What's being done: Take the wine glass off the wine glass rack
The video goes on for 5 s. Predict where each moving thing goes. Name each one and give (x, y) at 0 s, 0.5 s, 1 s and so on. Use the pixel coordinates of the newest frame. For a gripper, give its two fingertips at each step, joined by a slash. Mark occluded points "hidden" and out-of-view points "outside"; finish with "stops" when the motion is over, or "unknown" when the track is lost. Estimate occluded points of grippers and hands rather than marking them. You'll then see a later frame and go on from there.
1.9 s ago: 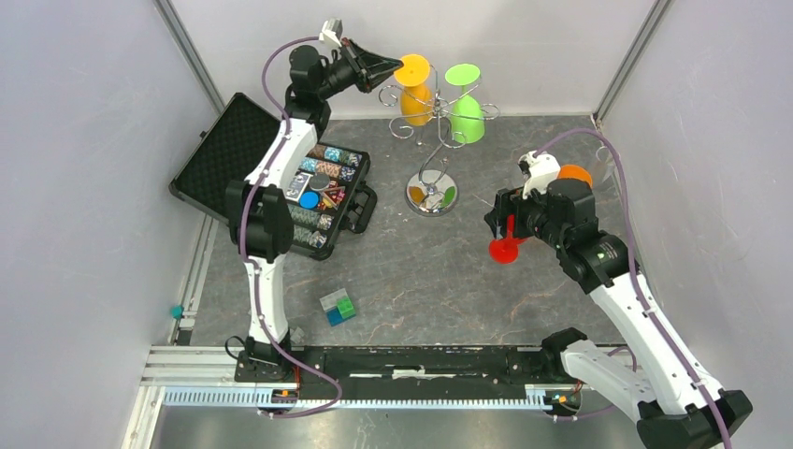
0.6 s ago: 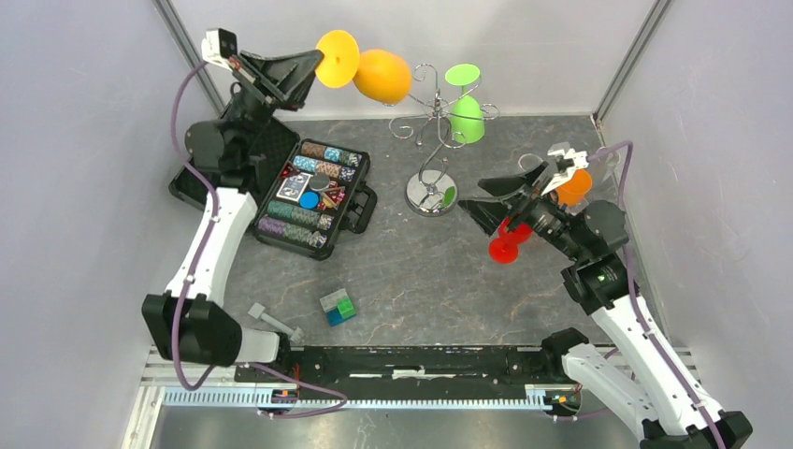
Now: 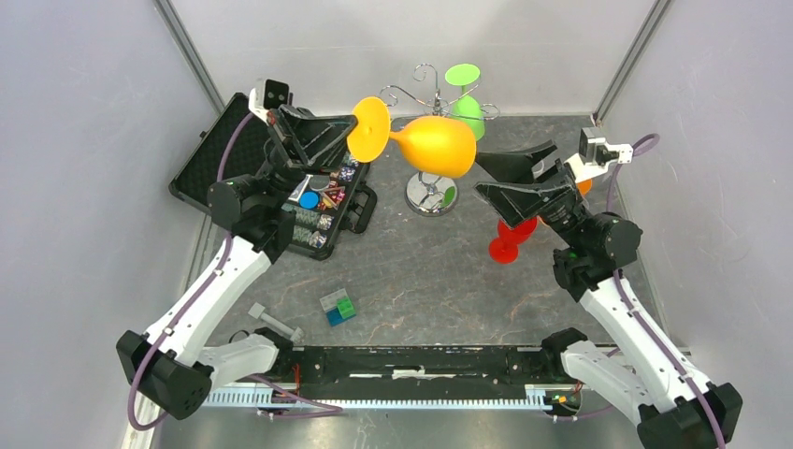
yellow-orange wine glass: (415, 138) (438, 151) (461, 126) (502, 122) (543, 168) (584, 215) (564, 240) (558, 237) stops
robot's left gripper: (356, 116)/(356, 116) (380, 120)/(380, 120) (400, 132)/(371, 124) (391, 148)/(378, 144) (371, 169)/(387, 172) (370, 179)/(389, 182) (370, 180)/(390, 183) (370, 180)/(390, 184) (366, 177)/(388, 177) (386, 112)/(408, 108) (372, 103)/(399, 98)
robot's right gripper: (477, 180)/(476, 154) (486, 186)/(480, 168) (483, 172)/(483, 172) (555, 126)/(555, 126) (616, 196)/(616, 196) (587, 225)/(587, 225) (548, 250)/(548, 250) (548, 242)/(549, 242) (541, 214)/(563, 214) (525, 194)/(546, 195) (478, 150)/(491, 153)

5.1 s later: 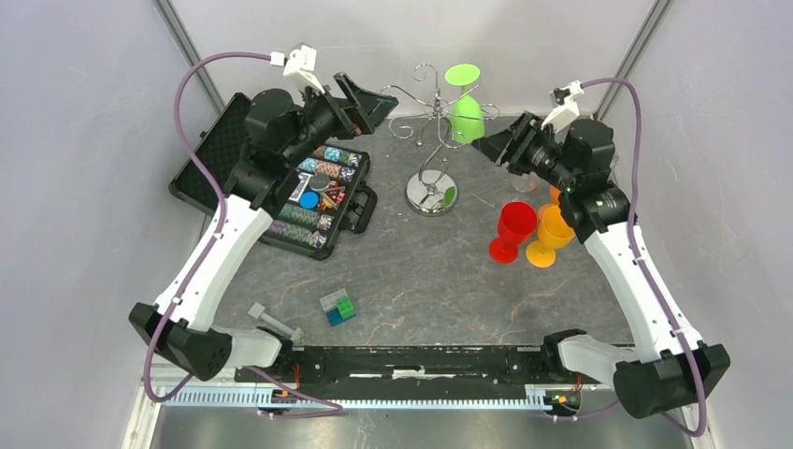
green wine glass: (465, 104) (465, 104) (465, 104) (465, 104) (465, 104) (465, 104) (466, 102) (466, 97) (473, 91) (478, 84) (482, 83)
robot's left gripper: (367, 103)/(395, 99) (332, 141)/(363, 139) (314, 170)/(348, 169) (313, 174)/(347, 172) stops
robot's right gripper: (475, 141)/(487, 145) (472, 82)/(479, 91) (470, 68)/(476, 77) (469, 79)/(475, 88) (471, 75)/(475, 81) (469, 75)/(474, 83) (471, 74)/(473, 79) (469, 75)/(469, 75) (477, 71)/(477, 71) (481, 66)/(481, 66) (488, 63)/(488, 63)

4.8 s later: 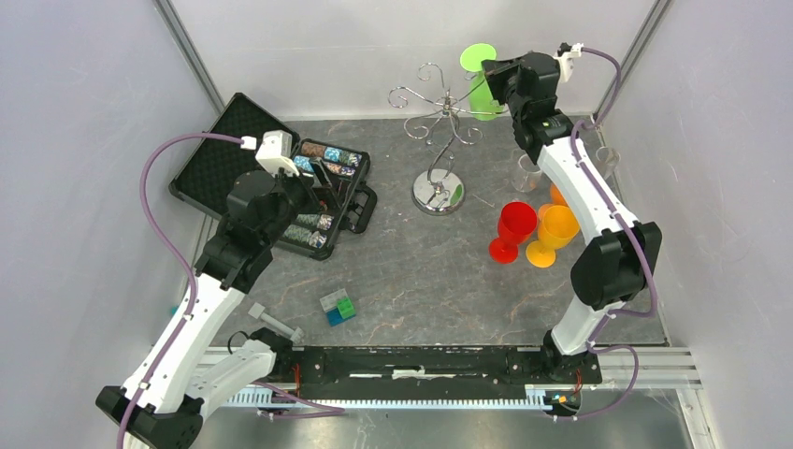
green wine glass: (483, 82) (481, 84) (474, 89) (452, 91) (453, 68) (476, 22) (518, 34) (508, 108) (505, 146) (503, 159) (502, 164)
robot's left gripper: (314, 178)/(348, 176) (314, 178)/(348, 176) (314, 178)/(348, 176) (314, 178)/(348, 176) (314, 178)/(348, 176) (314, 178)/(348, 176) (332, 176)/(363, 180) (388, 161)/(398, 162) (446, 164)/(446, 157) (460, 160)/(457, 154) (460, 154)/(456, 152)
robot's right gripper: (489, 62)/(489, 62) (490, 70)/(490, 70) (477, 71)/(477, 71) (460, 73)/(460, 73) (461, 54)/(461, 54) (484, 13)/(484, 13) (532, 34)/(532, 34) (531, 114)/(531, 114) (548, 163)/(548, 163) (540, 171)/(540, 171) (546, 180)/(546, 180)

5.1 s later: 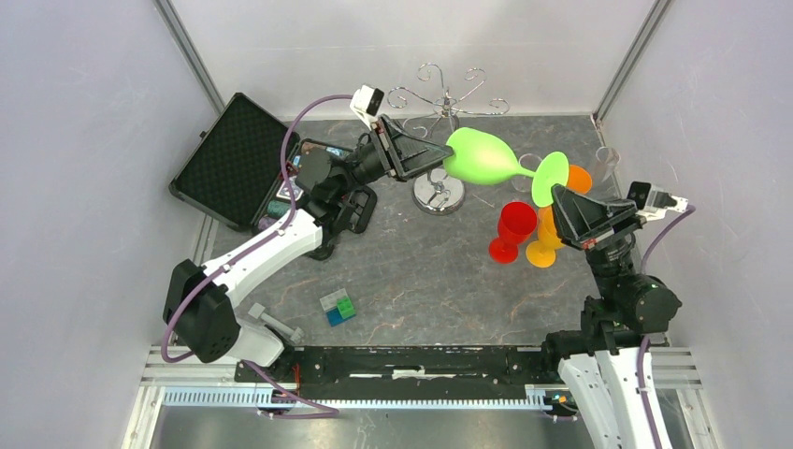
green wine glass: (502, 165) (488, 172) (484, 176) (479, 177) (471, 190) (463, 215) (456, 238) (465, 237) stops
robot's left gripper: (458, 153)/(454, 151) (457, 163)/(454, 161) (456, 171)/(454, 171) (453, 177)/(453, 177) (445, 189)/(445, 189) (446, 235)/(446, 235) (461, 250)/(461, 250) (474, 245)/(475, 246) (476, 238)/(485, 245) (462, 213)/(490, 233) (383, 198)/(422, 218)
robot's right gripper: (549, 181)/(549, 181) (538, 185)/(538, 185) (537, 183)/(537, 183) (532, 183)/(532, 183) (535, 177)/(531, 187) (586, 201)/(608, 219) (600, 214)/(629, 236) (603, 216)/(633, 240) (603, 216)/(633, 240) (602, 217)/(633, 241) (628, 220)/(663, 248)

